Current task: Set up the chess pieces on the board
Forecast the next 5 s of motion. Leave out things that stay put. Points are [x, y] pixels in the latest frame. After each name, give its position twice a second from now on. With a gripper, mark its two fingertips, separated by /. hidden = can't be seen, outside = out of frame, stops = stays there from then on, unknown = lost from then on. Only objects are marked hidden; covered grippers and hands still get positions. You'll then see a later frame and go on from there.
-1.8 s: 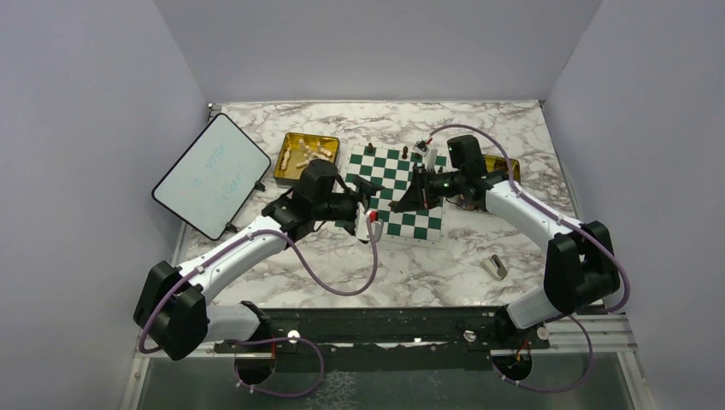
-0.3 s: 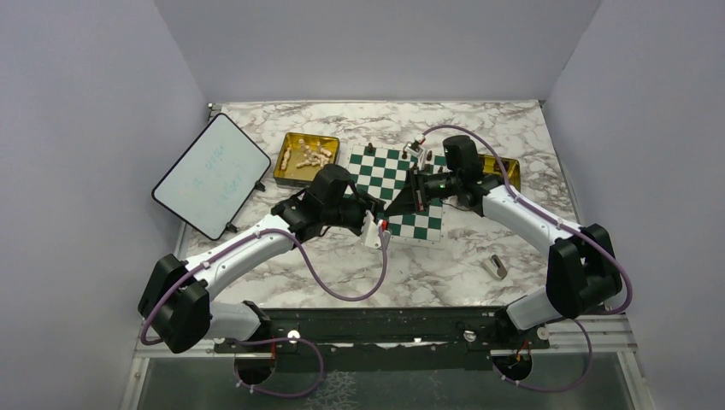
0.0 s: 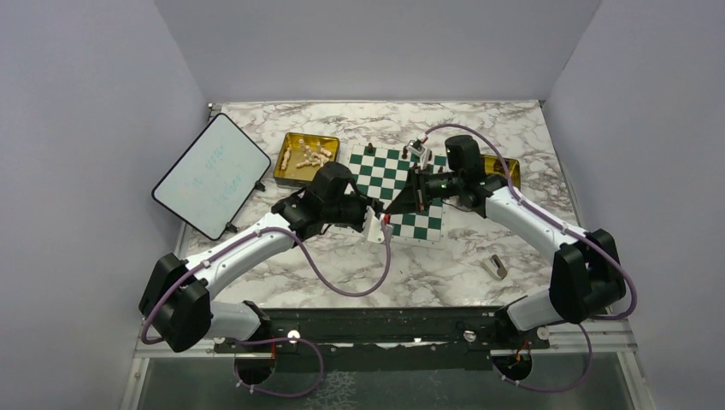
dark chess piece: [384, 212] hidden hidden hidden hidden hidden hidden [442, 160] stops
robot's left gripper: [384, 206]/[382, 215] [385, 203]/[386, 208] [390, 197]/[392, 202] [382, 182]/[397, 213] [356, 188]/[377, 213] [325, 192]/[354, 207] stops
robot's right gripper: [387, 211]/[388, 210] [387, 200]/[389, 199] [386, 193]/[388, 193] [393, 186]/[395, 186] [417, 150]/[421, 150] [438, 143]/[442, 143] [445, 152]/[449, 152] [443, 155]/[447, 155] stops

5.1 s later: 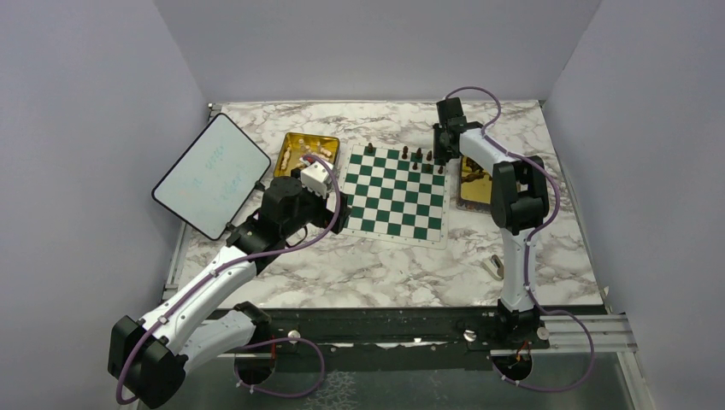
robot's left gripper: [322, 193]/[351, 209] [322, 193]/[351, 209] [323, 194]/[351, 210] [323, 194]/[351, 210] [323, 194]/[352, 210] [323, 194]/[352, 210] [324, 194]/[353, 210] [325, 195]/[353, 210] [325, 199]/[354, 214] [328, 202]/[356, 215] [343, 201]/[367, 207]
robot's right gripper: [439, 157]/[446, 157] [440, 147]/[449, 147] [460, 145]/[470, 148] [488, 162]/[493, 167] [468, 174]/[471, 179] [467, 173]/[470, 178] [471, 174]/[475, 180] [471, 173]/[474, 177] [475, 179]/[478, 182] [481, 173]/[485, 175] [448, 162]/[452, 162]

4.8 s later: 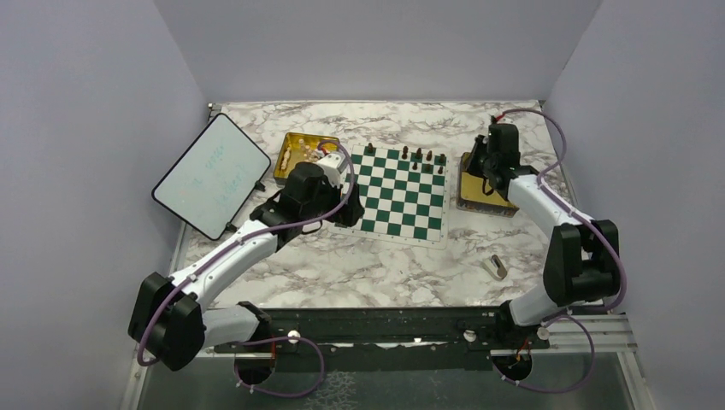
tall dark chess piece: hidden [411, 167] [400, 171] [390, 180] [389, 183] [385, 177] [385, 156] hidden hidden hidden hidden
robot's left gripper: [338, 201]/[364, 211] [355, 172]/[375, 173] [373, 152]/[387, 153] [379, 163]/[391, 164] [386, 170]/[391, 170] [387, 175]/[388, 175] [383, 144]/[385, 145] [389, 133]/[391, 134] [397, 140]/[399, 140] stops
robot's right gripper: [467, 163]/[471, 164] [421, 173]/[424, 172] [397, 182]/[399, 179] [390, 187]/[393, 184] [388, 192]/[390, 189] [390, 194]/[392, 192] [410, 200]/[414, 198] [428, 198]/[432, 197] [431, 197]/[435, 196] stops

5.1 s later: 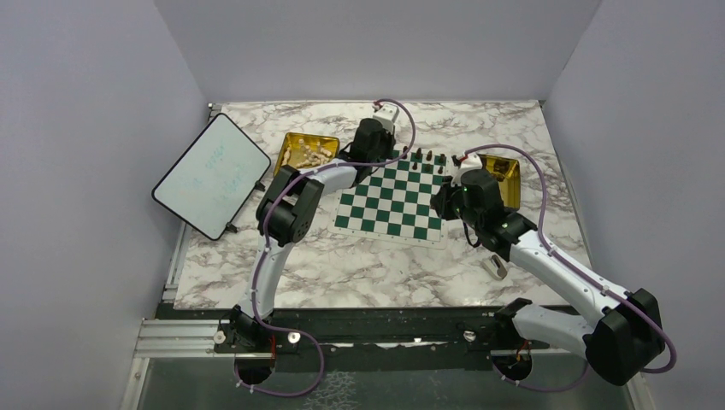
dark chess piece: hidden hidden hidden hidden hidden [401, 183] [398, 173] [397, 165] stops
robot's left gripper: [391, 141]/[393, 141] [394, 143]/[395, 143] [392, 146]/[394, 146] [391, 146]/[396, 148] [384, 146]/[392, 147] [364, 136]/[375, 136] [365, 150]/[378, 154] [391, 166]/[403, 174] [392, 163]/[402, 169] stops
robot's right gripper: [434, 199]/[438, 198] [434, 196]/[438, 196] [434, 197]/[438, 197] [434, 198]/[438, 197] [428, 198]/[432, 197] [410, 186]/[413, 187] [403, 167]/[404, 170] [402, 159]/[402, 162] stops

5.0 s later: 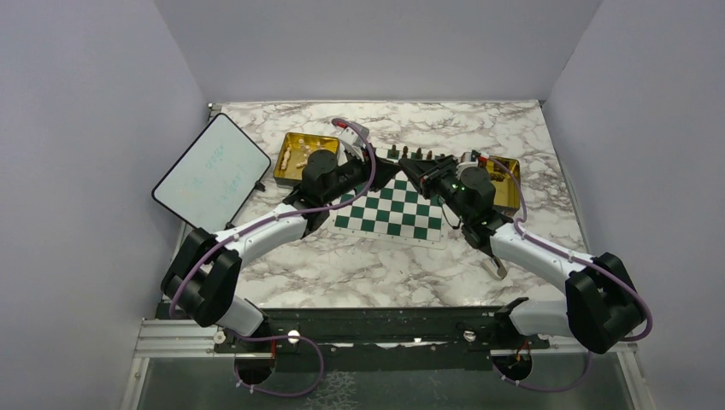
dark chess piece: [399, 164] [399, 164] [389, 164] hidden hidden [357, 148] stops
robot's left gripper: [395, 163]/[400, 166] [397, 164]/[399, 165] [386, 162]/[388, 163] [363, 138]/[365, 138] [358, 144]/[360, 144] [355, 144]/[356, 145] [355, 149]/[356, 149] [355, 150]/[357, 151] [356, 149]/[358, 150] [355, 149]/[360, 151] [353, 148]/[365, 152]
robot's right gripper: [403, 160]/[403, 163] [402, 161]/[403, 164] [409, 171]/[413, 179] [405, 188]/[425, 197] [407, 193]/[430, 199] [408, 193]/[432, 197] stops

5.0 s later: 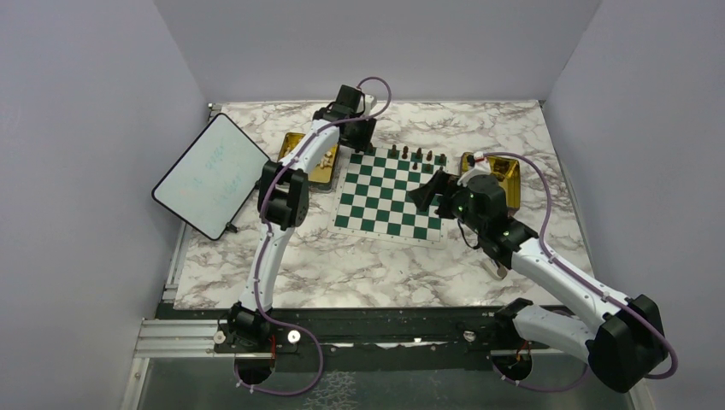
robot's left gripper: [353, 146]/[367, 150] [346, 113]/[374, 119] [330, 172]/[358, 178] [320, 194]/[349, 204] [329, 194]/[357, 208] [336, 198]/[361, 212] stops
robot's right gripper: [413, 191]/[439, 196] [426, 175]/[458, 178] [461, 157]/[491, 169] [492, 151]/[511, 171] [502, 170]/[505, 177] [494, 173]/[496, 180] [494, 170]/[496, 179] [498, 167]/[500, 175] [502, 167]/[503, 176] [501, 174]/[502, 178] [501, 161]/[503, 164]

